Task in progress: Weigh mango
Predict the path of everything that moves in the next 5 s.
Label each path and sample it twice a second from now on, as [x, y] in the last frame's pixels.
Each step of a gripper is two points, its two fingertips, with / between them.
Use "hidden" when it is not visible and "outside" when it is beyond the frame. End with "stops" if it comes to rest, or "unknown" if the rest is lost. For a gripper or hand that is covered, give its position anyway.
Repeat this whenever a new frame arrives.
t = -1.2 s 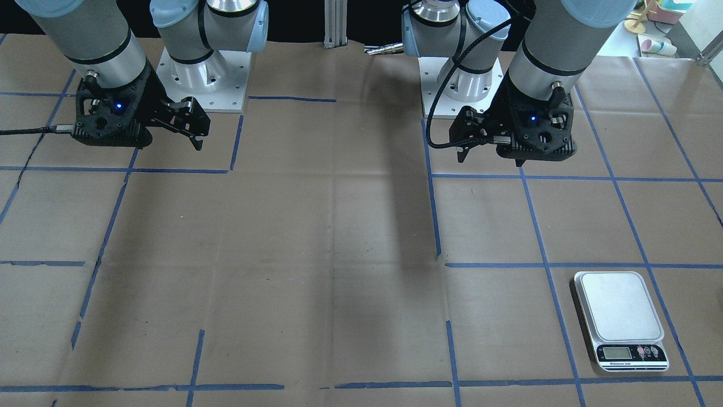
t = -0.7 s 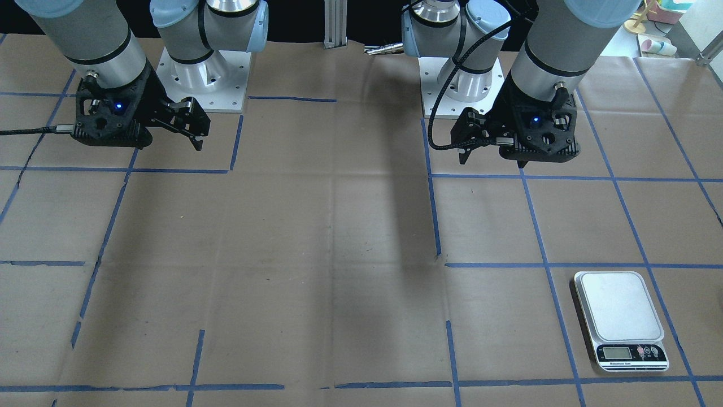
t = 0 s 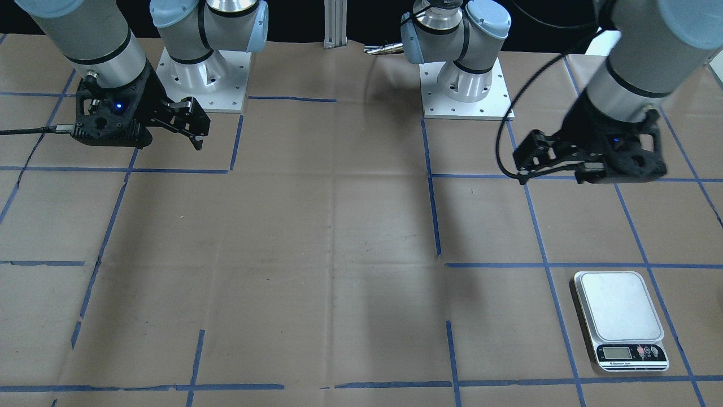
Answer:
robot's left gripper: [576, 180]/[524, 181] outside/[683, 225] outside outside outside outside outside outside outside/[709, 307] [668, 312]/[641, 315] [645, 319]/[619, 323]

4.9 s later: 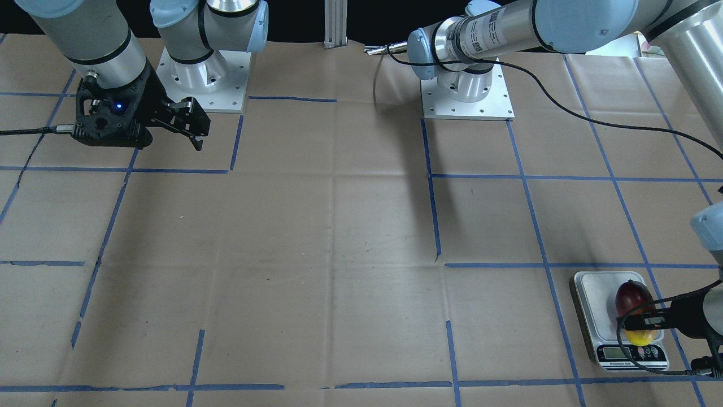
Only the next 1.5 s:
robot's left gripper: [645, 319]/[619, 323] [677, 314]/[637, 320] [666, 268]/[620, 277] [564, 223]/[513, 231]

